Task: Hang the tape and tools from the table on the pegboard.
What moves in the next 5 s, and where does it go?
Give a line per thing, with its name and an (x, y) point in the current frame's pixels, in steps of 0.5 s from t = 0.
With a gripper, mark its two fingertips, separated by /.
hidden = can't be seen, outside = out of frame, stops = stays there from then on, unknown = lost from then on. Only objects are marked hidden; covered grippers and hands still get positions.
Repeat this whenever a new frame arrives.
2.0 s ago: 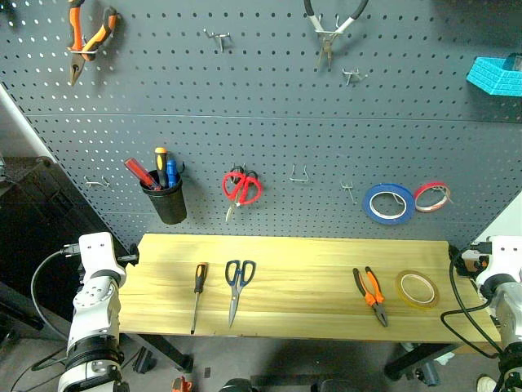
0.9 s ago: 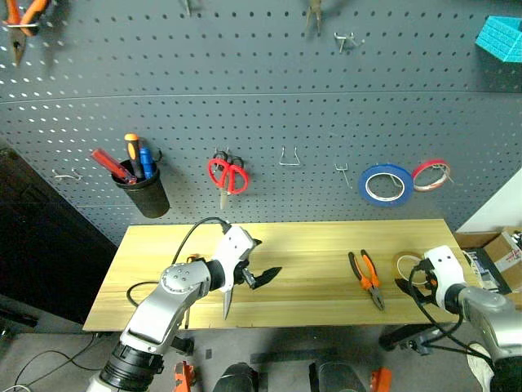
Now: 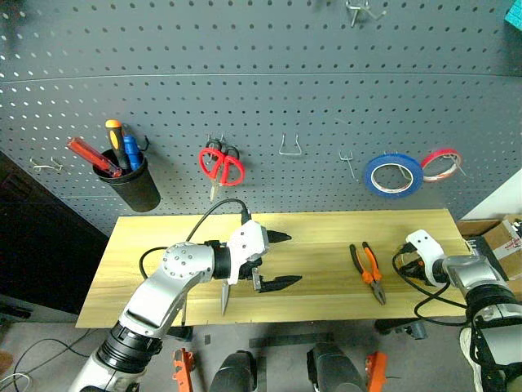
yellow tape roll: (420, 261) (444, 258) (379, 180) (346, 176) (340, 170) (341, 169) (337, 170) (335, 169) (341, 169) stops
orange and black pliers: (369, 272) (369, 270) (369, 272) (369, 272) (368, 271) (365, 269) (359, 260) (339, 239) (296, 100) (278, 98) (287, 108)
left gripper: (292, 238)/(303, 277) (282, 229)/(294, 267) (267, 202)/(287, 234) (262, 198)/(283, 229) (251, 200)/(272, 230) (250, 201)/(268, 231) (244, 204)/(264, 233) (230, 212)/(252, 238) (219, 194)/(245, 217) (224, 180)/(252, 203) (215, 169)/(245, 187)
right gripper: (400, 270)/(414, 262) (423, 272)/(433, 266) (355, 204)/(363, 196) (331, 209)/(344, 194) (338, 239)/(361, 226) (346, 250)/(373, 247) (346, 250)/(364, 247) (329, 230)/(343, 226) (280, 105)/(315, 92) (261, 100)/(297, 90) (269, 108)/(304, 98)

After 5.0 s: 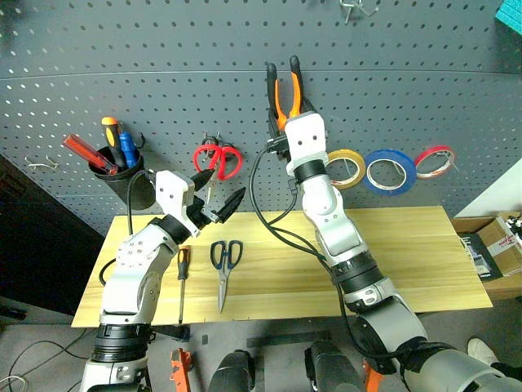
orange and black pliers: (287, 109) (285, 114) (289, 133) stops
blue-handled scissors: (224, 270) (224, 270) (225, 269) (225, 269) (225, 269) (223, 262) (230, 239) (222, 178) (217, 171) stops
left gripper: (215, 169)/(245, 187) (212, 166)/(244, 182) (208, 193)/(241, 206) (199, 263)/(233, 267) (204, 271)/(229, 273) (216, 272)/(222, 273) (221, 250)/(227, 254) (215, 193)/(222, 197) (208, 191)/(220, 197) (193, 216)/(218, 222) (168, 258)/(196, 258)
right gripper: (270, 109)/(304, 98) (267, 118)/(301, 108) (270, 173)/(302, 160) (266, 250)/(292, 227) (265, 263)/(290, 237) (273, 265)/(297, 235) (280, 263)/(301, 224) (287, 241)/(309, 202) (285, 230)/(308, 190) (276, 237)/(301, 201) (267, 266)/(290, 236)

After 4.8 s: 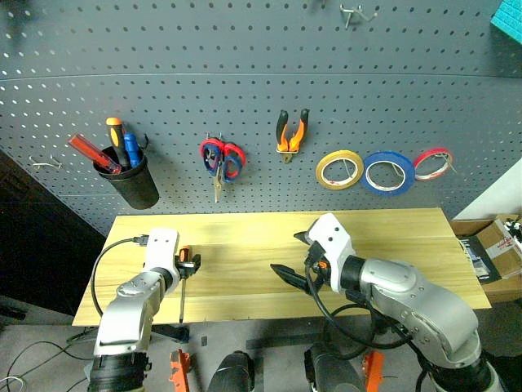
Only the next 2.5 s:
yellow tape roll: (339, 169) (339, 169) (341, 169) (346, 170) (352, 171) (352, 171)
orange and black pliers: (291, 134) (291, 134) (292, 134) (298, 134) (305, 134) (303, 134)
blue-handled scissors: (220, 171) (221, 169) (222, 168) (227, 167) stops
black and orange screwdriver: (184, 277) (183, 277) (177, 274) (159, 196) (110, 74) (125, 121)
left gripper: (166, 256)/(198, 256) (171, 263)/(192, 263) (170, 263)/(182, 264) (152, 188)/(164, 189) (99, 71)/(117, 73) (112, 102)/(130, 105)
right gripper: (270, 265)/(294, 235) (261, 269)/(283, 238) (249, 269)/(268, 230) (247, 255)/(263, 210) (251, 229)/(268, 186) (236, 213)/(255, 167)

